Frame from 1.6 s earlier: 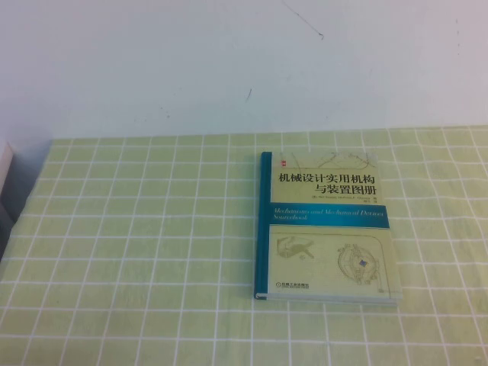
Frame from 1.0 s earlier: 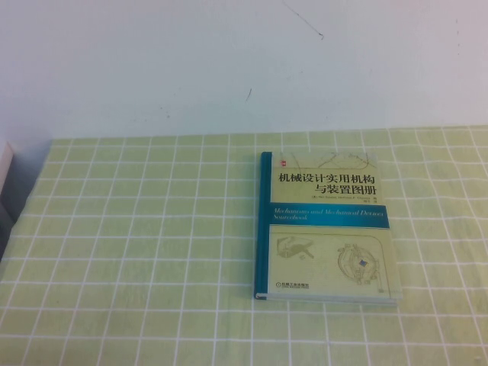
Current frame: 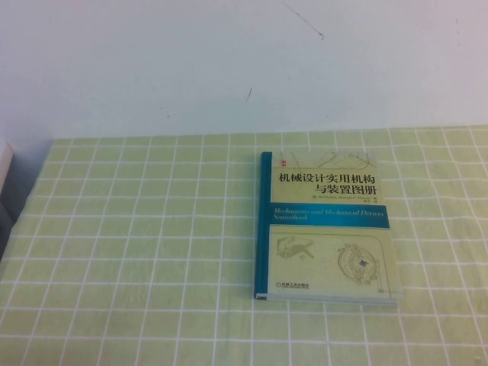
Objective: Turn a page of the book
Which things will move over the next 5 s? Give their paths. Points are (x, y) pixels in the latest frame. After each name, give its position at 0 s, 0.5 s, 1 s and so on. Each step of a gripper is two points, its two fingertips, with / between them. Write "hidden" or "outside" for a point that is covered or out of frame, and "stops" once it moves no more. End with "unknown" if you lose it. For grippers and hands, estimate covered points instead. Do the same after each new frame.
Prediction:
robot's left gripper: outside outside outside outside outside outside outside (102, 174)/(102, 174) (226, 212)/(227, 212) (242, 243)/(242, 243) (243, 247)/(243, 247)
robot's right gripper: outside outside outside outside outside outside outside outside (441, 201)/(447, 200) (391, 240)/(406, 242) (386, 233)/(402, 234)

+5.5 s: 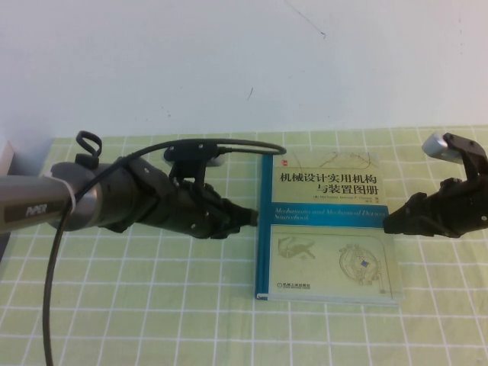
green hardcover book with blue spine: (326, 226) (326, 226) (323, 225) (321, 223) (323, 219) (326, 216) (326, 220) (326, 223) (325, 221) stops
robot's left gripper: (248, 230)/(248, 230) (256, 218)/(256, 218) (263, 231)/(263, 231) (264, 231)/(264, 231) (266, 234)/(266, 233) (268, 236)/(268, 236) stops
robot's right gripper: (386, 231)/(402, 232) (373, 240)/(391, 245) (368, 239)/(384, 244) (364, 224)/(379, 228) (354, 200)/(366, 205) (342, 188)/(353, 192) (350, 206)/(365, 207) (367, 230)/(385, 230) (364, 233)/(381, 234) (343, 218)/(357, 223) (335, 203)/(346, 210)

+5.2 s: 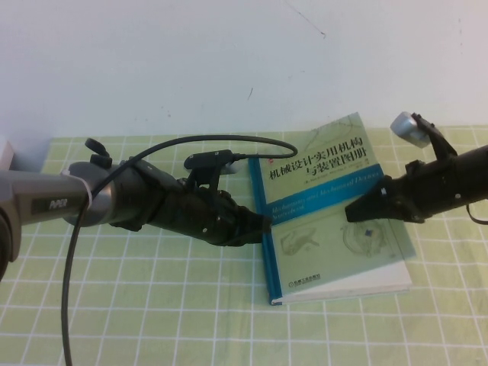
robot's right gripper: (346, 216)/(360, 219) (369, 229)/(389, 229) (365, 241)/(385, 243) (363, 233)/(382, 235) (359, 221)/(377, 225) (357, 219)/(375, 223) (356, 219)/(373, 223) (355, 209)/(371, 213) (348, 216)/(365, 220) (359, 230)/(377, 230) (352, 239)/(369, 240)

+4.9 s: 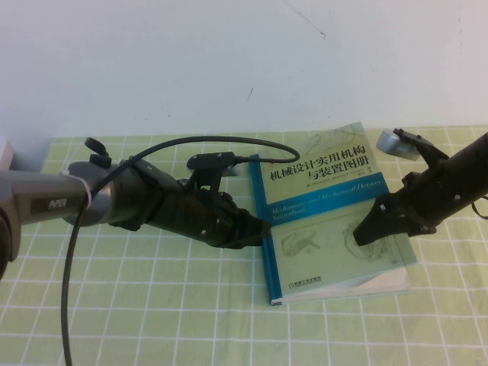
green hardcover book with blue spine: (326, 220) (325, 216) (324, 215) (323, 215) (323, 215) (323, 213) (322, 211) (321, 209) (321, 206) (319, 203) (317, 201)
robot's left gripper: (274, 243)/(274, 243) (275, 242)/(275, 242) (305, 223)/(305, 223) (382, 309)/(382, 309) (398, 312)/(398, 312) (397, 294)/(397, 294) (387, 283)/(387, 283) (366, 268)/(366, 268) (360, 261)/(360, 262) (357, 258)/(357, 258) (353, 253)/(353, 253)
robot's right gripper: (357, 243)/(375, 243) (338, 226)/(353, 229) (329, 213)/(342, 218) (331, 217)/(344, 222) (332, 220)/(346, 226) (331, 222)/(344, 228) (324, 215)/(334, 222) (323, 214)/(334, 221) (329, 213)/(340, 218) (357, 206)/(370, 207) (397, 214)/(398, 214)

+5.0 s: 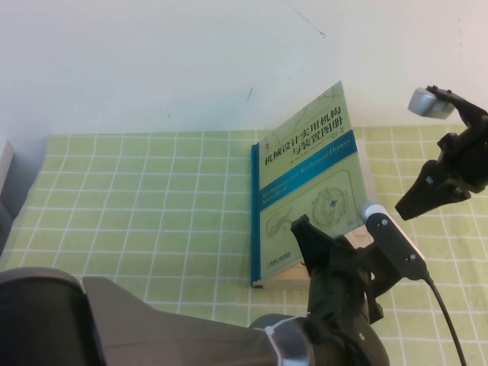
green hardcover book with blue spine: (317, 201) (317, 201) (316, 199) (313, 201) (305, 200) (296, 197) (265, 205) (266, 210) stops
robot's left gripper: (353, 253)/(353, 253) (354, 253)/(354, 253) (353, 251)/(353, 251) (317, 227)/(317, 227) (288, 236)/(288, 236) (267, 227)/(267, 227) (251, 193)/(252, 193) (222, 182)/(222, 182) (223, 202)/(223, 202) (230, 210)/(230, 210) (224, 105)/(224, 105)
robot's right gripper: (397, 214)/(398, 214) (373, 237)/(373, 237) (366, 250)/(366, 250) (367, 252)/(368, 252) (369, 253)/(369, 253) (374, 255)/(374, 255) (379, 254)/(379, 254) (382, 253)/(382, 253) (401, 250)/(401, 250) (446, 169)/(446, 169) outside

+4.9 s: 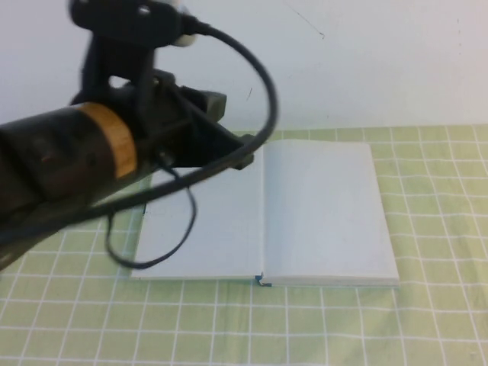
robot's left gripper: (232, 113)/(232, 113) (184, 175)/(184, 175) (186, 196)/(186, 196) (182, 199)/(182, 199) (137, 196)/(137, 196) outside outside (2, 362)/(2, 362) stops

